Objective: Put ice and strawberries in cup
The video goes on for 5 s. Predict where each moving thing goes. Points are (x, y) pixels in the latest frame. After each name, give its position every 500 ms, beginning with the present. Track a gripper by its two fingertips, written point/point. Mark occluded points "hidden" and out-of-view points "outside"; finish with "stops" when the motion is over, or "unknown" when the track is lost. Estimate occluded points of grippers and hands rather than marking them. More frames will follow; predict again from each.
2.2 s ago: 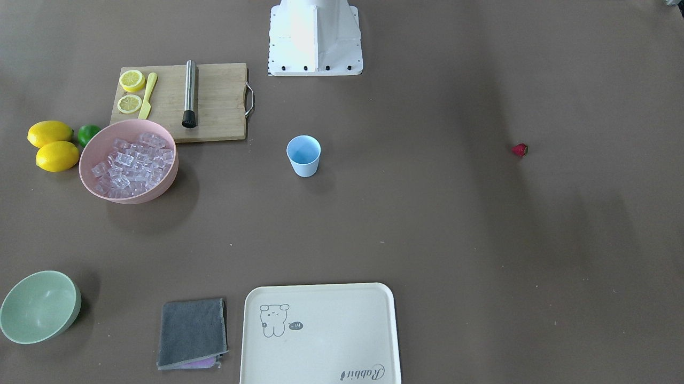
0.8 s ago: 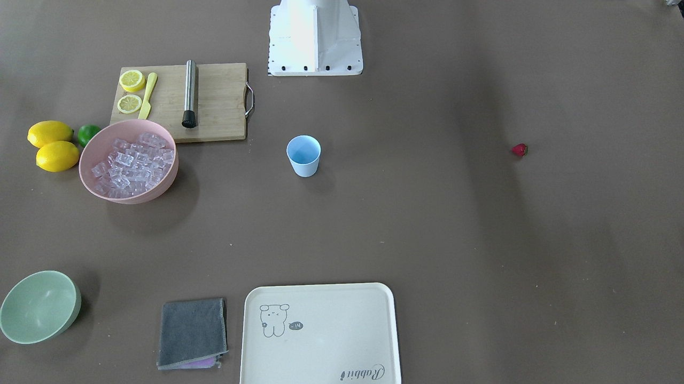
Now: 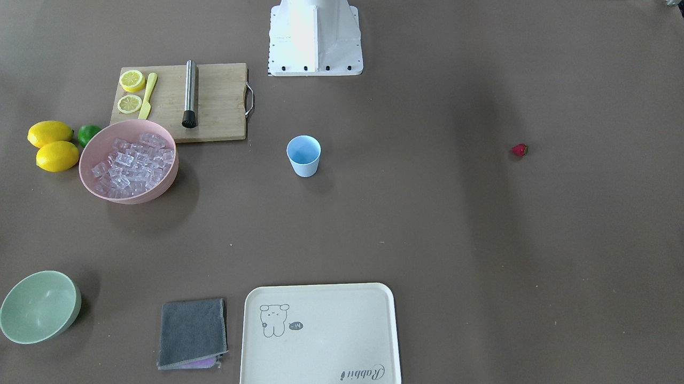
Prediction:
clear ice cube: (136, 159) (136, 159) (136, 159) (136, 159) (141, 158) (175, 152) (210, 145) (245, 140) (290, 144) (311, 145) (305, 144)
robot's left gripper: outside outside/(655, 136) outside/(650, 142) outside/(650, 142) outside/(649, 142) (683, 153)/(648, 141) (681, 152)/(647, 140) (677, 153)/(643, 141) stops
robot's right gripper: outside outside (81, 170)/(40, 169) (119, 167)/(80, 165) (137, 160)/(102, 159) (132, 161)/(118, 161) (166, 160)/(154, 159) (258, 142)/(246, 142) (315, 144)/(303, 144) (317, 153)/(306, 153) (312, 151)/(300, 150)

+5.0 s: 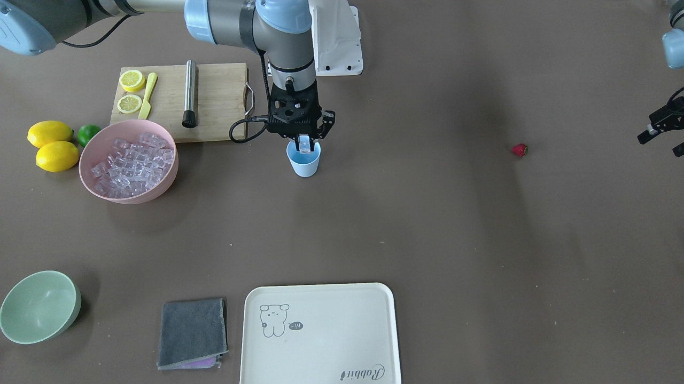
robot's right gripper: (311, 151)/(300, 151) (314, 145)/(280, 143) (240, 142)/(196, 143) (174, 156)/(130, 161) (150, 162)/(109, 166) (143, 167)/(107, 170) (150, 164)/(115, 164) (155, 162)/(122, 160) (151, 160)/(120, 158) (149, 160)/(131, 159) (148, 156)/(136, 156)

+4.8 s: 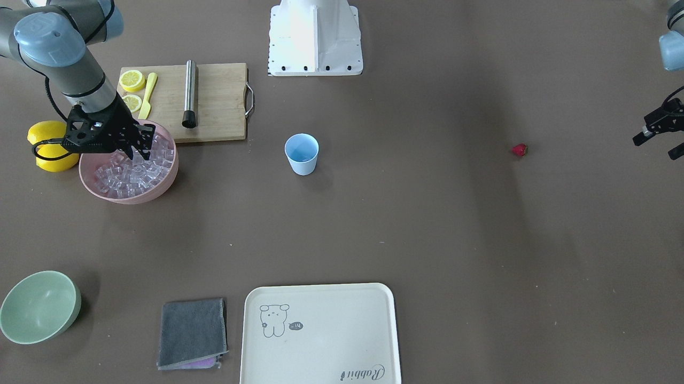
clear ice cube: (139, 157) (177, 152) (215, 147) (250, 144) (277, 148) (303, 153) (302, 154) stops
robot's left gripper: (670, 157)/(636, 144) (670, 157)/(636, 144) (669, 157)/(636, 144) (664, 157)/(630, 144) (663, 157)/(630, 143) (663, 156)/(630, 143) (663, 156)/(630, 143) (659, 157)/(626, 144) (628, 161)/(596, 144) (589, 171)/(557, 155) (564, 179)/(530, 167)
robot's right gripper: (148, 158)/(136, 158) (148, 151)/(137, 151) (192, 146)/(179, 146) (265, 145)/(253, 146) (309, 154)/(297, 154) (310, 154)/(298, 154) (309, 151)/(292, 150) (313, 152)/(274, 146) (237, 157)/(194, 154) (128, 169)/(79, 173) (1, 154)/outside

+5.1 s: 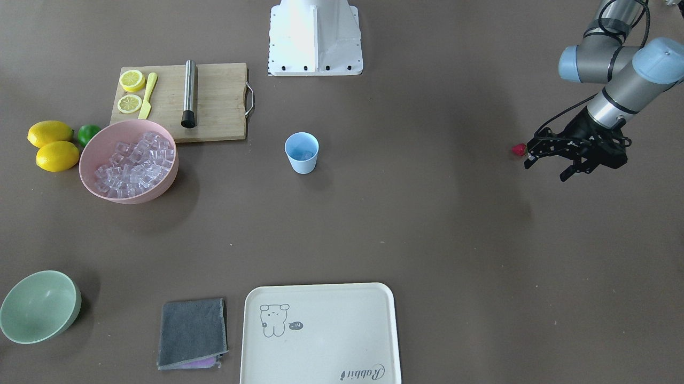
red strawberry: (519, 150) (519, 150) (519, 150) (519, 150) (519, 150) (519, 150) (518, 148) (517, 145) (484, 140) (425, 134) (369, 128)
robot's left gripper: (560, 179)/(526, 167) (548, 176)/(515, 164) (551, 163)/(518, 152) (545, 162)/(513, 151) (544, 161)/(512, 149) (540, 160)/(510, 148) (531, 159)/(516, 153) (526, 156)/(516, 152) (501, 151)/(492, 146) (445, 153)/(436, 147) (371, 135)/(362, 129)

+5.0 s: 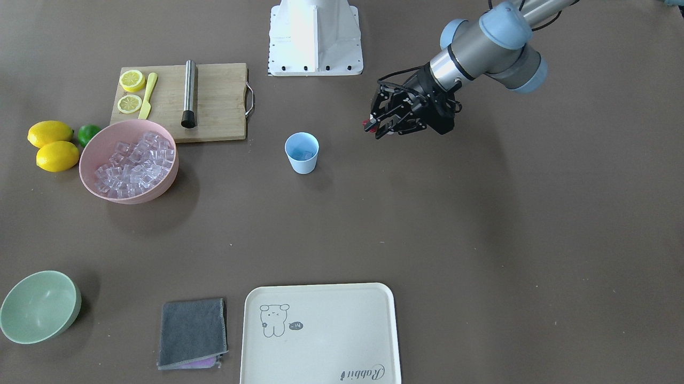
red strawberry: (372, 128) (342, 131) (312, 134) (299, 140) (302, 149) (305, 158) stops
robot's left gripper: (377, 136)/(367, 130) (323, 126)/(313, 120) (306, 137)/(296, 130) (303, 145)/(293, 138) (305, 147)/(294, 140) (320, 151)/(289, 130) (323, 153)/(291, 132) (369, 177)/(336, 158) (473, 204)/(438, 184) (609, 209)/(570, 189) outside/(670, 167)

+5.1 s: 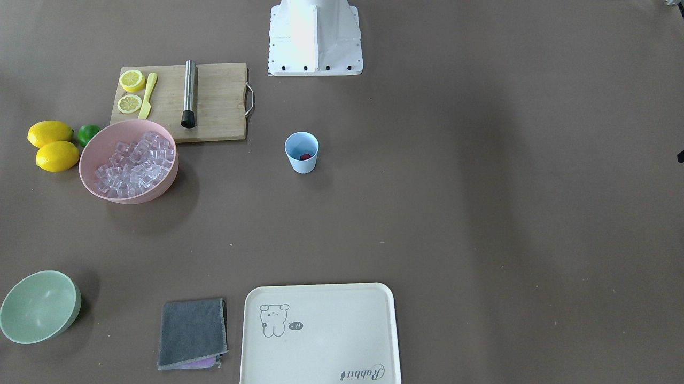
robot's left gripper: outside/(680, 161) outside outside outside outside outside outside outside stops

